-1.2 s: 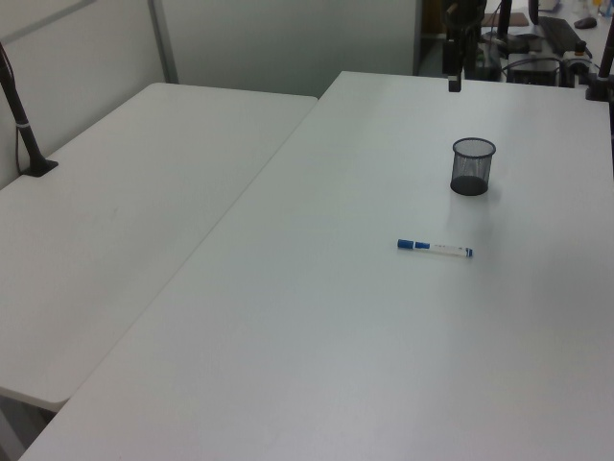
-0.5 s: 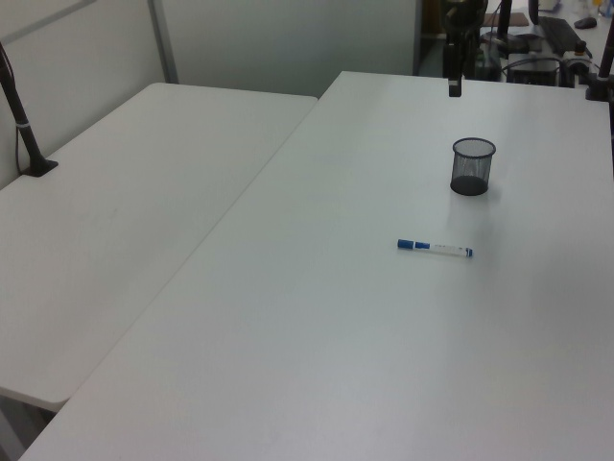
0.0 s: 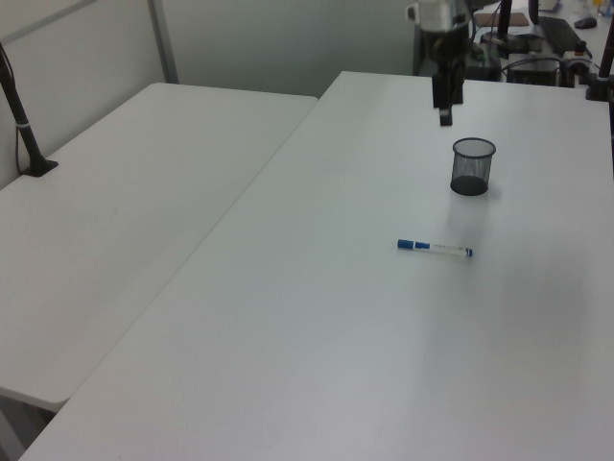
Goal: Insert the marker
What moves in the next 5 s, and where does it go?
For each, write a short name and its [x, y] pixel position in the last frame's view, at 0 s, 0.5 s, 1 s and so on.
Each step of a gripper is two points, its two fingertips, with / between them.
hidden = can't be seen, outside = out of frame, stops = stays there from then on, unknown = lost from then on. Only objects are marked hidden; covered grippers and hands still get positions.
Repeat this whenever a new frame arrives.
blue and white marker: [435, 249] [435, 249] [435, 249] [435, 249] [432, 243] [428, 172] [427, 106] [434, 115] [450, 127] [460, 132] [465, 150]
gripper: [456, 108]/[446, 128] [434, 176]/[429, 199] [425, 217]/[423, 239] [413, 237]/[409, 254] [409, 241]/[407, 247] [394, 162]/[391, 166] [404, 90]/[400, 94] [417, 97]/[414, 100] [434, 109]/[431, 112] [444, 116]/[440, 120] [450, 117]/[441, 126]

